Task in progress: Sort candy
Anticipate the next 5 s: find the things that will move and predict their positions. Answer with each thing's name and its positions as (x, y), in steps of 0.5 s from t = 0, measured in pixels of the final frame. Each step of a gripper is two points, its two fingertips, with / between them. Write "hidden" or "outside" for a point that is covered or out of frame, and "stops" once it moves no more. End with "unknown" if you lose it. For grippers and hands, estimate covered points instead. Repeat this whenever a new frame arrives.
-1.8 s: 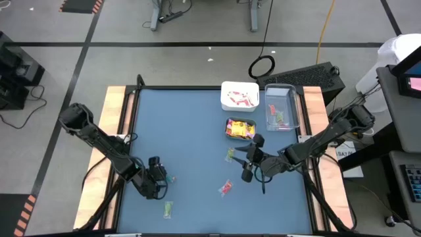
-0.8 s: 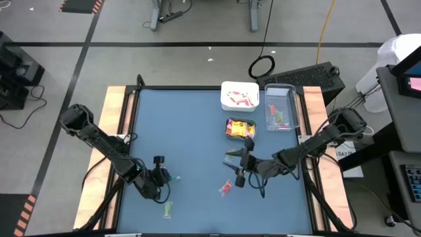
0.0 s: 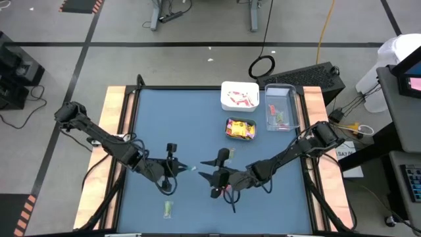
teal wrapped candy: (189, 169) (193, 166) (193, 167) (198, 166) (211, 165) (228, 158) (238, 153) stops
robot's right gripper: (199, 171)/(201, 162) (194, 173)/(196, 160) (193, 171)/(193, 165) (193, 167)/(194, 165) (205, 165)/(205, 163) (228, 162)/(228, 159) (241, 154)/(241, 151) stops

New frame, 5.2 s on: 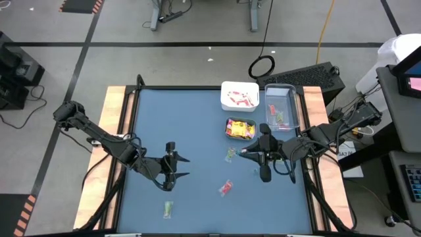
teal wrapped candy: (240, 152) hidden hidden hidden hidden hidden hidden hidden (277, 115) stops
robot's left gripper: (190, 162)/(189, 173) (190, 162)/(189, 173) (190, 162)/(190, 173) (179, 173)/(178, 184) (172, 182)/(170, 193) (172, 183)/(171, 194) (171, 186)/(169, 197) (162, 204)/(158, 215) (169, 205)/(163, 214) (175, 202)/(168, 210) (173, 203)/(166, 210)
robot's right gripper: (240, 155)/(240, 152) (246, 138)/(247, 135) (270, 103)/(272, 101) (280, 94)/(282, 92) (276, 105)/(278, 104) (275, 108)/(278, 106) (265, 117)/(270, 113) (252, 152)/(254, 145) (240, 181)/(240, 173) stops

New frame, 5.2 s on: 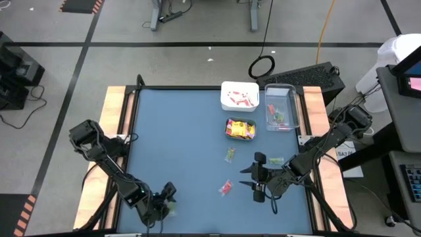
light green wrapped candy: (172, 208) (179, 204) (180, 203) (181, 203) (182, 204) (183, 204) (186, 202) (193, 194) (201, 179) stops
robot's left gripper: (176, 202)/(169, 209) (182, 190)/(177, 200) (183, 194)/(177, 202) (182, 197)/(176, 205) (182, 197)/(175, 205) (183, 197)/(179, 204) (186, 197)/(183, 201) (192, 189)/(190, 193) (199, 174)/(198, 180) stops
robot's right gripper: (240, 182)/(240, 173) (239, 181)/(240, 172) (238, 181)/(239, 173) (238, 181)/(239, 173) (238, 181)/(239, 173) (238, 181)/(239, 173) (238, 181)/(239, 173) (234, 185)/(234, 175) (217, 191)/(217, 182) (204, 186)/(203, 180) (203, 184)/(204, 178)

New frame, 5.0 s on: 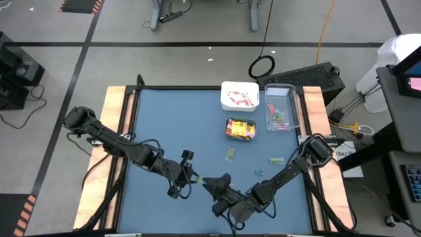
light green wrapped candy: (199, 180) (201, 181) (204, 182) (209, 184) (226, 164) (226, 163) (226, 163) (231, 158) (244, 143) (257, 129) (265, 120)
robot's left gripper: (199, 176)/(197, 182) (198, 177)/(196, 183) (199, 177)/(197, 183) (198, 170)/(196, 176) (199, 170)/(198, 176) (201, 172)/(200, 178) (201, 172)/(200, 178) (205, 174)/(204, 180) (207, 175)/(205, 181) (214, 181)/(212, 186) (217, 182)/(216, 188)
robot's right gripper: (203, 184)/(204, 178) (199, 181)/(198, 175) (199, 182)/(199, 180) (206, 184)/(206, 183) (228, 166)/(228, 164) (228, 162)/(228, 160) (228, 164)/(229, 162) (228, 164)/(229, 162) (228, 164)/(229, 162) (246, 142)/(247, 141) (274, 106)/(275, 105)

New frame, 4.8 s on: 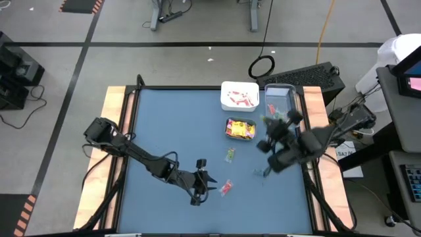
light green wrapped candy: (265, 120) hidden hidden hidden hidden (280, 117) stops
robot's left gripper: (217, 182)/(216, 188) (216, 185)/(216, 191) (217, 181)/(216, 191) (216, 184)/(215, 193) (215, 189)/(213, 198) (217, 191)/(215, 201) (215, 188)/(214, 198) stops
robot's right gripper: (263, 120)/(264, 119) (284, 100)/(285, 99) (281, 107)/(282, 106) (280, 110)/(282, 109) (274, 114)/(281, 111) (252, 153)/(255, 145) (242, 181)/(243, 172) (231, 188)/(232, 180) (227, 191)/(226, 179) (228, 191)/(227, 185) (227, 190)/(227, 187)

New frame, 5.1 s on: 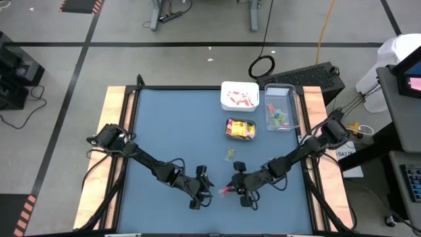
pink wrapped candy: (226, 190) (229, 187) (236, 169) (236, 167) (237, 165) (237, 164) (236, 163) (236, 163) (247, 128) (274, 103) (274, 103)
robot's left gripper: (214, 186)/(212, 196) (215, 186)/(213, 196) (215, 174)/(214, 185) (210, 167)/(210, 178) (210, 167)/(209, 178) (210, 167)/(209, 178) (210, 167)/(209, 178) (210, 167)/(209, 178) (210, 165)/(210, 176) (215, 165)/(216, 176) (217, 154)/(219, 163)
robot's right gripper: (227, 190)/(226, 187) (230, 187)/(229, 184) (238, 169)/(237, 165) (239, 163)/(238, 159) (239, 163)/(239, 160) (239, 163)/(238, 160) (239, 163)/(238, 159) (239, 163)/(239, 160) (246, 131)/(248, 128) (273, 105)/(276, 103) (276, 104)/(279, 103)

